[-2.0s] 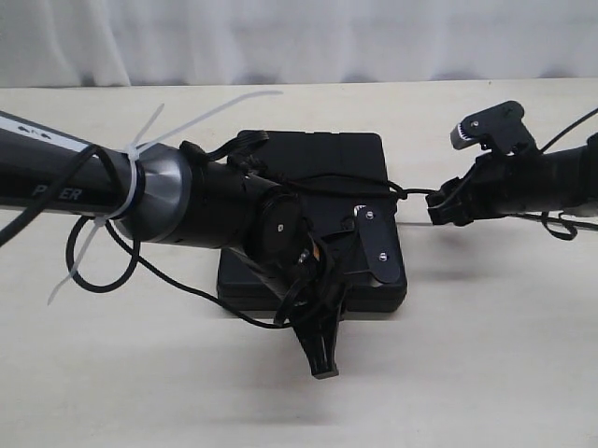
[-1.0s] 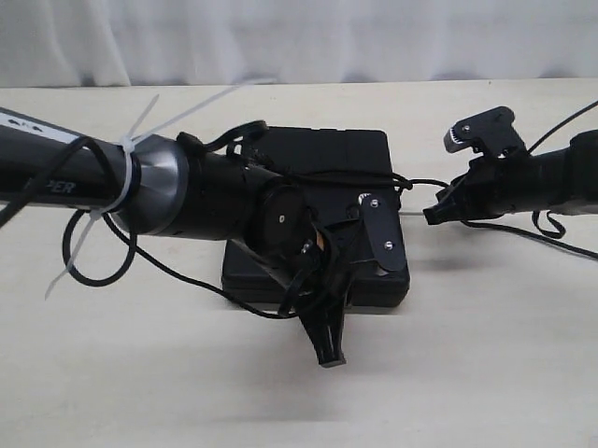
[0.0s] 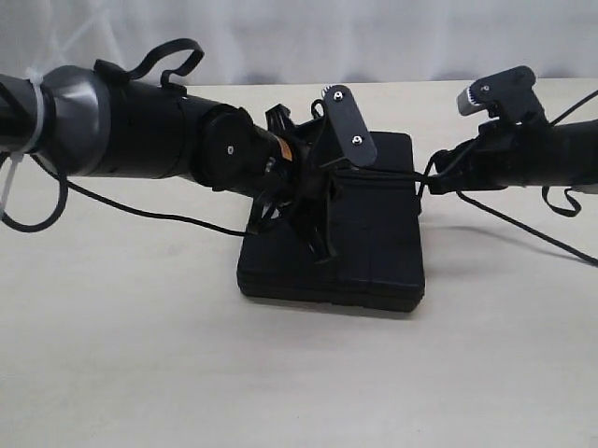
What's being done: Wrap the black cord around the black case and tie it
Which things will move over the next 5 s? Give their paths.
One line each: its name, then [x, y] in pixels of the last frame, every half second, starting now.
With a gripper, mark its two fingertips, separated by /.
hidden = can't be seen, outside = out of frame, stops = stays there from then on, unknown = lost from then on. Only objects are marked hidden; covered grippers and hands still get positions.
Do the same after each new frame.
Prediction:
black plastic case: [333, 219] [317, 215] [302, 212] [302, 206] [306, 203] [311, 218] stops
black cord: [418, 179] [401, 169] [385, 159] [384, 157] [383, 161] [384, 177] stops
robot's left gripper: [338, 199]/[338, 199] [338, 186]/[338, 186] [356, 101]/[356, 101] [358, 141]/[358, 141] [358, 155]/[358, 155] [356, 160]/[356, 160] [356, 161]/[356, 161] [356, 161]/[356, 161] [319, 112]/[319, 112] [181, 30]/[181, 30] [7, 51]/[7, 51]
robot's right gripper: [436, 163]/[440, 162] [422, 91]/[426, 89] [387, 104]/[390, 102] [390, 109]/[393, 107] [385, 112]/[388, 110] [395, 157]/[398, 155] [446, 190]/[464, 173] [489, 194]/[515, 176] [466, 127]/[469, 125] [439, 137]/[442, 135] [595, 122]/outside

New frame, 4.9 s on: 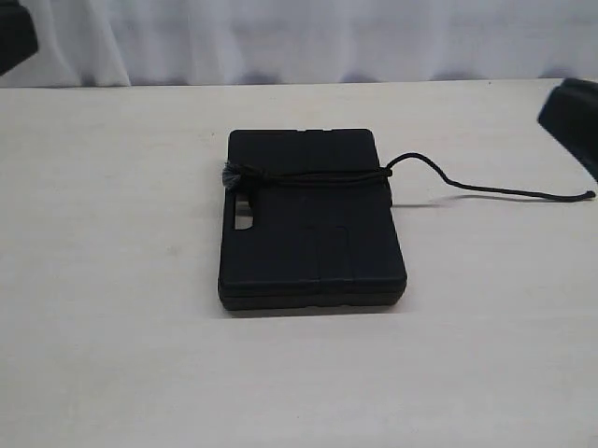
robot's left gripper: [27, 32]/[27, 32] outside [11, 169]/[11, 169] [11, 169]/[11, 169] outside outside outside outside outside outside outside
robot's right gripper: [553, 112]/[557, 109] outside outside outside stops

